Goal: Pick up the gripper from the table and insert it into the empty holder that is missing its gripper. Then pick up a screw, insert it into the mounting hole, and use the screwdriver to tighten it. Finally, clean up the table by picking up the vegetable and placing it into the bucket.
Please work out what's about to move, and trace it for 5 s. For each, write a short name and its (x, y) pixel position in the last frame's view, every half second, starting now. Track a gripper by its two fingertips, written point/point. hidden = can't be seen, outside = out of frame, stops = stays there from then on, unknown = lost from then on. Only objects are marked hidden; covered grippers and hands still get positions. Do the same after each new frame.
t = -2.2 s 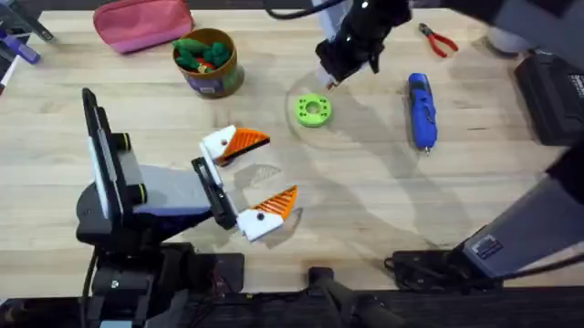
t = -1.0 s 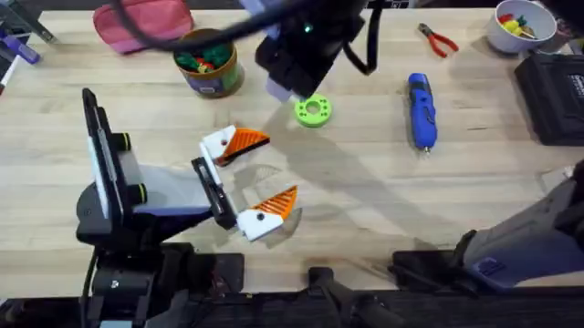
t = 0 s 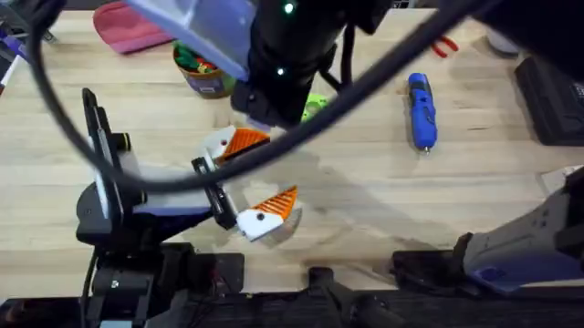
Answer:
right gripper: (258, 130)/(261, 127) (250, 130)/(251, 127) (246, 133)/(246, 130) (237, 139)/(236, 136) (230, 143)/(229, 139) stops

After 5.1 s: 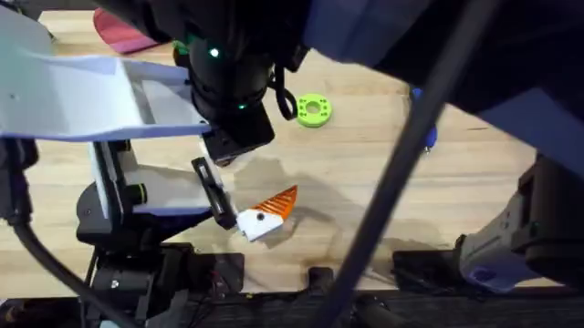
right gripper: (225, 143)/(224, 139) (225, 144)/(224, 140) (224, 144)/(224, 140) (224, 144)/(224, 140) (227, 153)/(221, 132) (231, 166)/(218, 119) (234, 171)/(220, 108) (275, 137)/(291, 78) (326, 113)/(371, 68) (403, 94)/(473, 75) (443, 74)/(515, 76)

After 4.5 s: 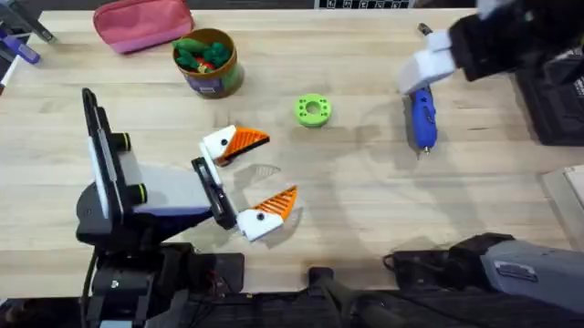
small black screw: (224, 142) (224, 142) (224, 142) (228, 151) (234, 164) stops
left gripper: (270, 138)/(297, 186) (270, 138)/(297, 186) (270, 138)/(297, 186) (275, 147)/(291, 176) (281, 157)/(284, 164) stops
right gripper: (403, 94)/(473, 75) (443, 74)/(515, 76) (438, 77)/(509, 79) (438, 77)/(509, 80) (438, 77)/(509, 82) (437, 75)/(501, 82) (414, 86)/(468, 91) (403, 97)/(451, 100) (397, 106)/(441, 107) (402, 107)/(439, 107) (407, 108)/(437, 108)

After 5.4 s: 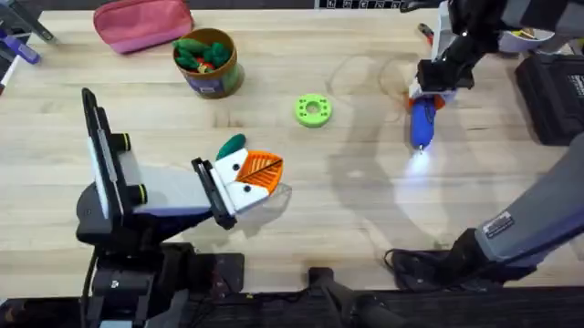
blue electric screwdriver: (423, 110) (430, 77) (429, 18) (371, 0) (313, 0) (269, 0) (266, 26) (249, 43) (228, 59) (198, 69) (184, 84)
right gripper: (411, 109)/(435, 108) (417, 73)/(444, 74) (419, 3)/(443, 5) (359, 0)/(383, 0) outside outside (244, 15)/(248, 0) (222, 35)/(225, 18) (208, 77)/(211, 61) (183, 106)/(186, 91) (172, 125)/(176, 109)

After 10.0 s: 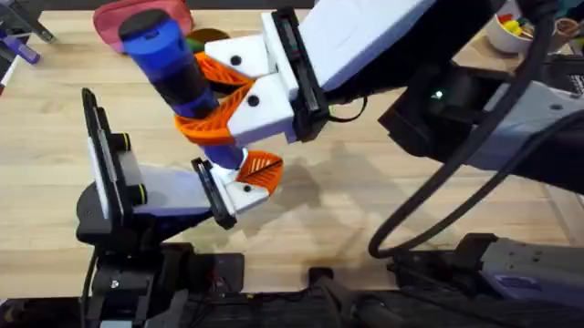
blue electric screwdriver: (186, 87) (183, 71) (179, 55) (224, 37) (342, 17) (399, 30) (415, 65) (401, 88) (398, 91) stops
right gripper: (175, 121)/(179, 107) (167, 100)/(171, 85) (158, 79)/(163, 63) (202, 52)/(210, 39) (323, 15)/(337, 11) (380, 28)/(394, 18) (395, 75)/(405, 49) (383, 99)/(390, 78) (380, 107)/(390, 70) (375, 92)/(388, 45) (371, 62)/(385, 14)

